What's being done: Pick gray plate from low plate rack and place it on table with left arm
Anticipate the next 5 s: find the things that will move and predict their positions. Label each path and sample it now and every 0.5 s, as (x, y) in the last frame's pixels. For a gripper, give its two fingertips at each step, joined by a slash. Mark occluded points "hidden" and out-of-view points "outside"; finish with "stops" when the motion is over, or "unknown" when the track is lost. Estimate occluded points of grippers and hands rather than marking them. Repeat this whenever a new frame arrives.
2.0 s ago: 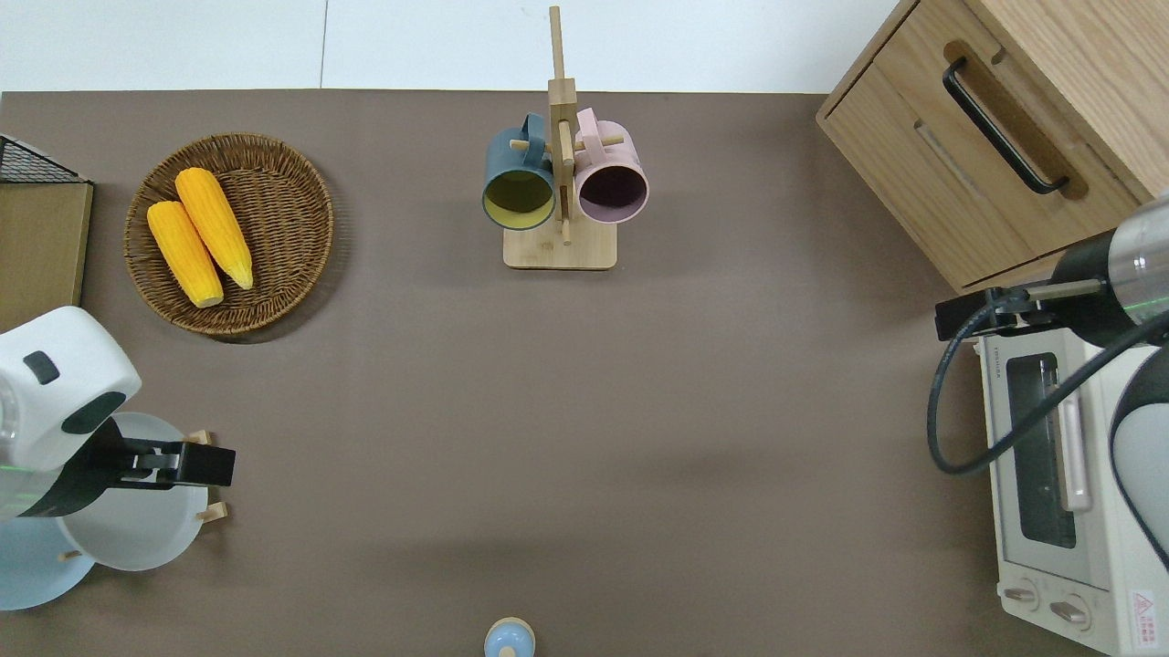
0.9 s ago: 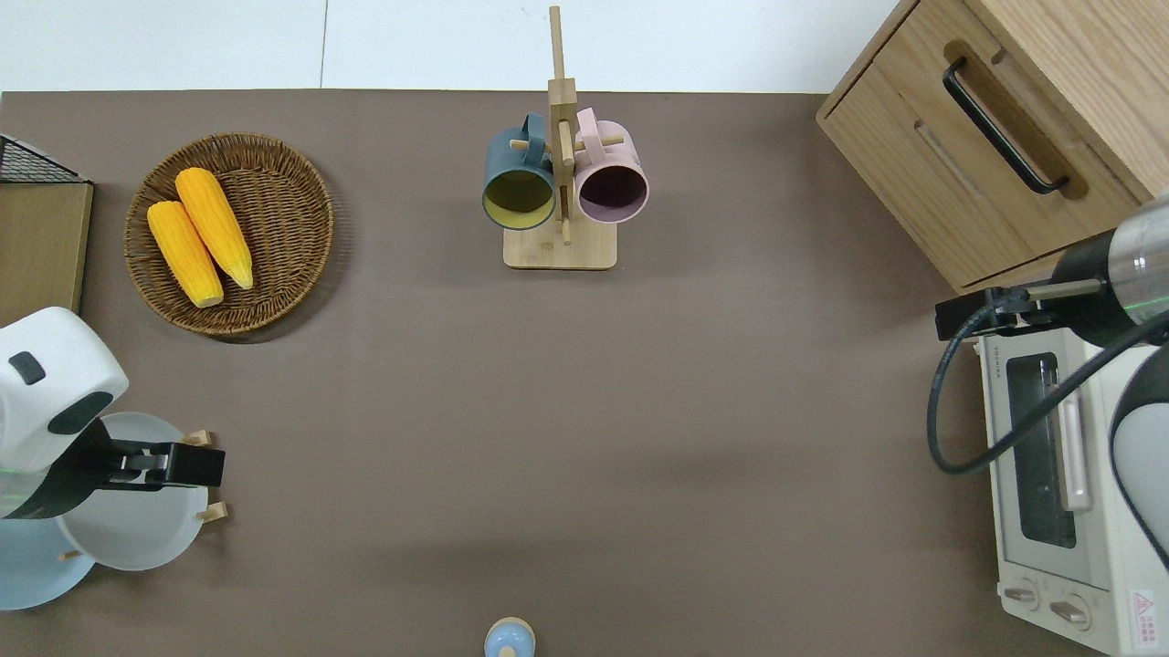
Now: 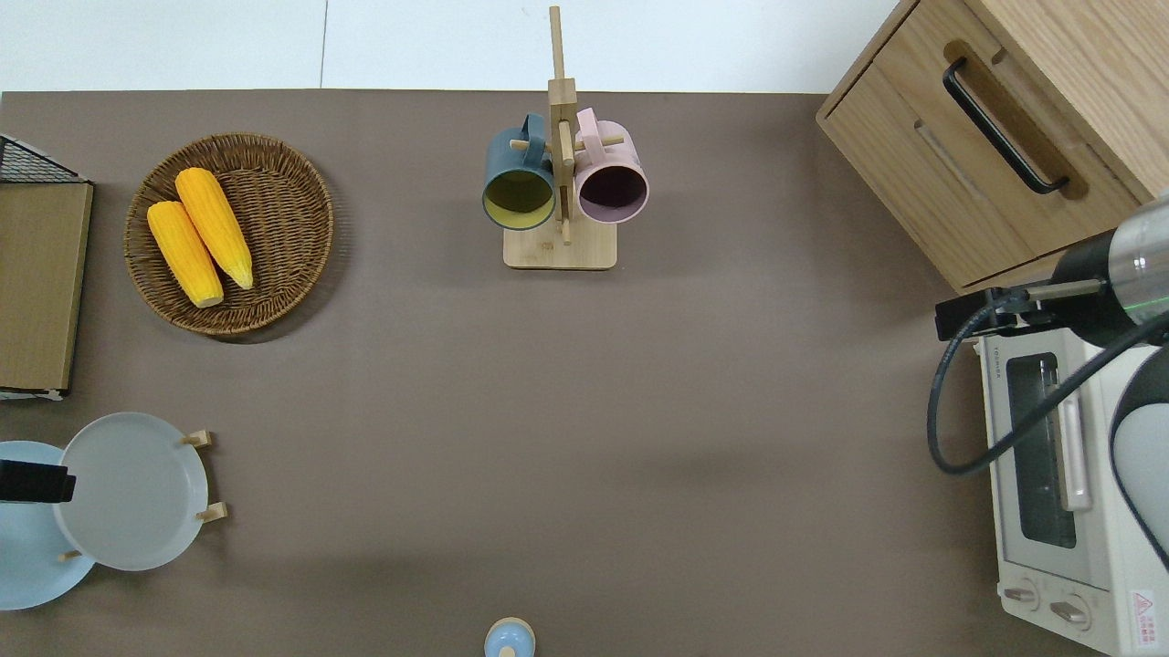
gray plate: (132, 491) (132, 491) (132, 491) (132, 491) (133, 491) (133, 491) (122, 481) (116, 496) (110, 514) (198, 512) (300, 506)
robot's left gripper: (68, 490)/outside (87, 482)/outside (125, 483)/(42, 486) (132, 481)/(49, 483) (115, 480)/(81, 481) (101, 478)/(93, 479) (94, 470)/(86, 470) (44, 474)/(35, 474) (63, 500)/(54, 501) (172, 503)/(164, 504) (269, 491)/(263, 493)

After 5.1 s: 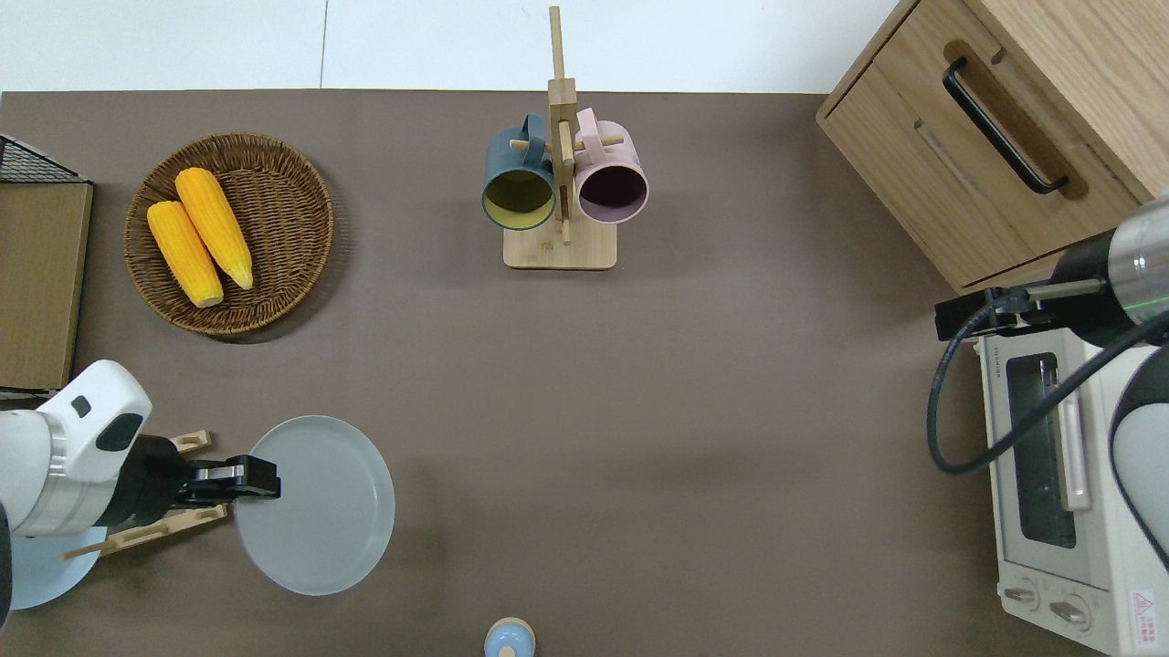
gray plate: (314, 505) (351, 496) (375, 492) (391, 486) (414, 481) (418, 483) stops
robot's left gripper: (280, 489)/(274, 491) (318, 478)/(313, 480) (340, 481)/(335, 483) (356, 474)/(351, 475) (377, 469)/(372, 470) (391, 477)/(362, 481) (391, 470)/(336, 476) (367, 470)/(305, 472) (324, 464)/(251, 464) (275, 463)/(188, 461) (237, 481)/(141, 478)

